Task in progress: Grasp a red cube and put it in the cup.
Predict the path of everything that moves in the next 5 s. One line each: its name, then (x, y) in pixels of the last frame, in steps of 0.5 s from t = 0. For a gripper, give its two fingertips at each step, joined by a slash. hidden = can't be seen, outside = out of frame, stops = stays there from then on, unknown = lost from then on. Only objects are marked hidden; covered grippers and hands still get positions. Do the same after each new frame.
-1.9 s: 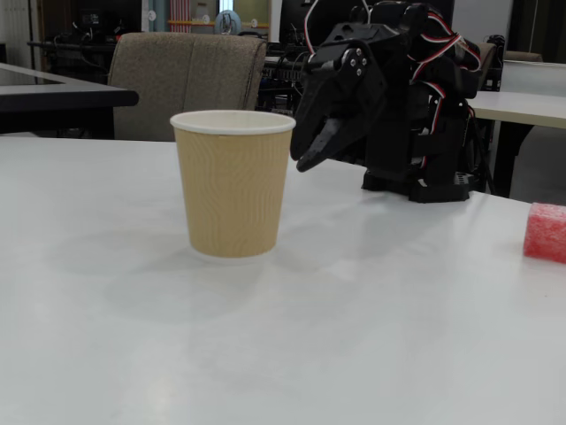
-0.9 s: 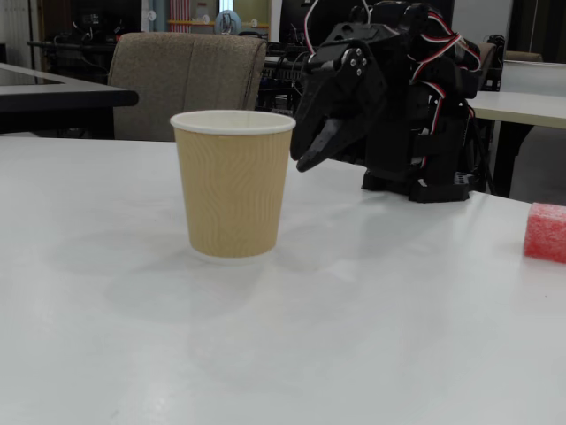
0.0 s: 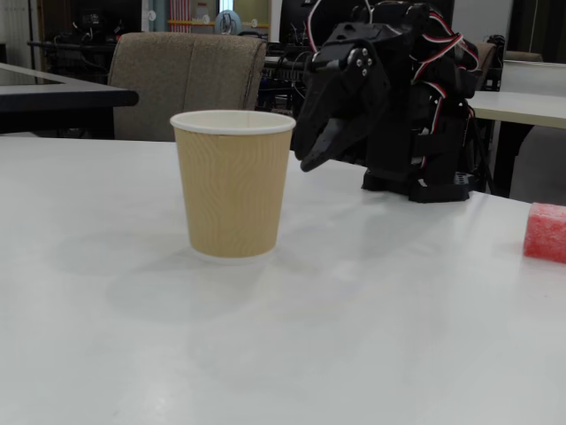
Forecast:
black robot gripper: (305, 169)/(299, 158) (288, 156)/(285, 153) (290, 165)/(302, 165) (362, 183)/(377, 183) (442, 206)/(456, 204) (490, 207)/(501, 204) (513, 206)/(532, 202) (496, 207)/(537, 203) (486, 210)/(535, 206) (480, 216)/(529, 211) (473, 221)/(522, 217)

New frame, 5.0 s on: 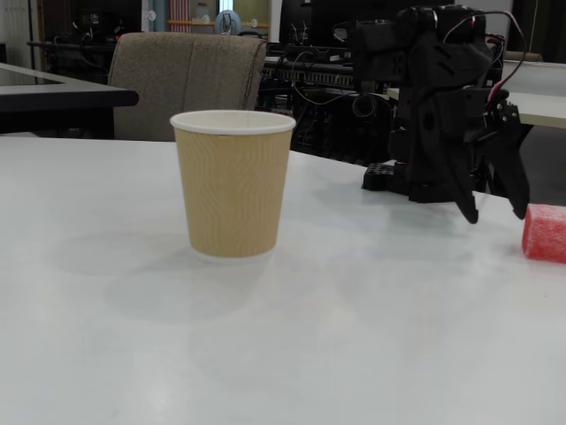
black robot gripper: (473, 221)/(522, 217) (473, 228)/(524, 223) (465, 230)/(521, 227) (451, 231)/(512, 228) (455, 233)/(516, 229) (478, 232)/(538, 224) (492, 240)/(555, 227) (493, 243)/(564, 228) (502, 244)/(564, 228) (496, 248)/(564, 232) (490, 251)/(564, 236)

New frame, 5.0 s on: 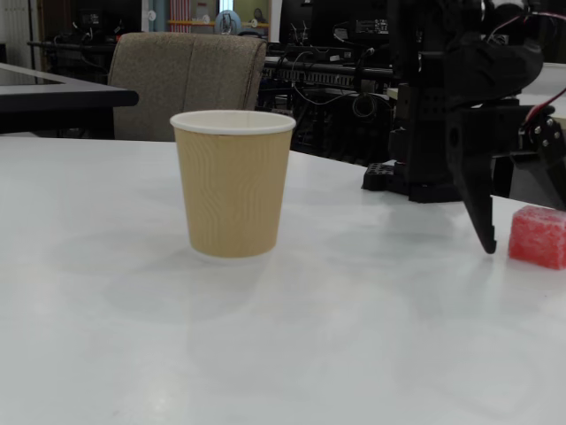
red foam cube: (542, 237) (536, 239) (514, 239) (511, 218) (501, 166) (467, 129) (418, 123) (390, 113) (368, 101) (341, 82) (313, 58)
black robot gripper: (490, 251)/(564, 236) (492, 259)/(564, 243) (485, 259)/(548, 243) (482, 239)/(545, 220) (470, 187)/(536, 168) (437, 151)/(503, 134) (389, 143)/(449, 139) (362, 129)/(418, 132) (339, 113)/(394, 118) (312, 91)/(365, 99) (283, 65)/(334, 74)

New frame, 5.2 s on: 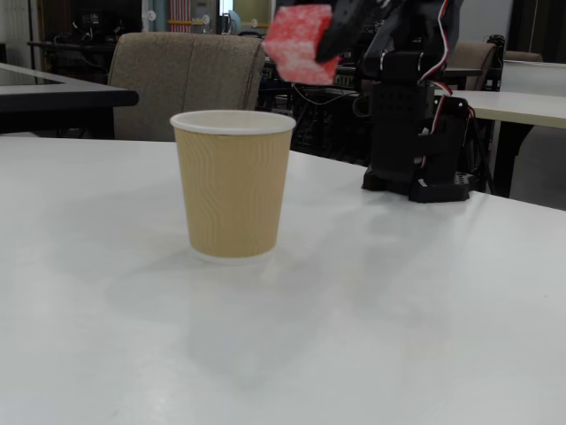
red foam cube: (301, 44) (277, 43) (250, 42) hidden hidden hidden hidden hidden hidden hidden hidden
black robot gripper: (270, 51)/(320, 60) (247, 50)/(292, 58) (224, 51)/(257, 57) (230, 56)/(294, 54) (253, 62)/(322, 60) (292, 75)/(329, 75) (338, 115)/(342, 113) (366, 171)/(366, 170) (354, 191)/(352, 190) (333, 195)/(328, 190) (319, 198)/(314, 192)

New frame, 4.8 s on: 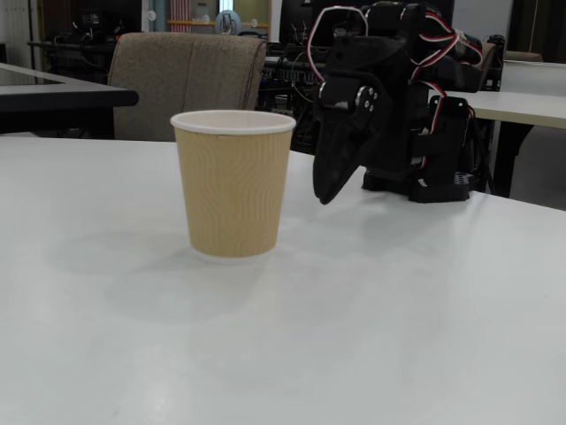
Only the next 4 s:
black robot gripper: (325, 202)/(319, 197) (310, 193)/(305, 186) (295, 180)/(289, 173) (292, 175)/(286, 167) (297, 176)/(291, 167) (300, 177)/(294, 166) stops

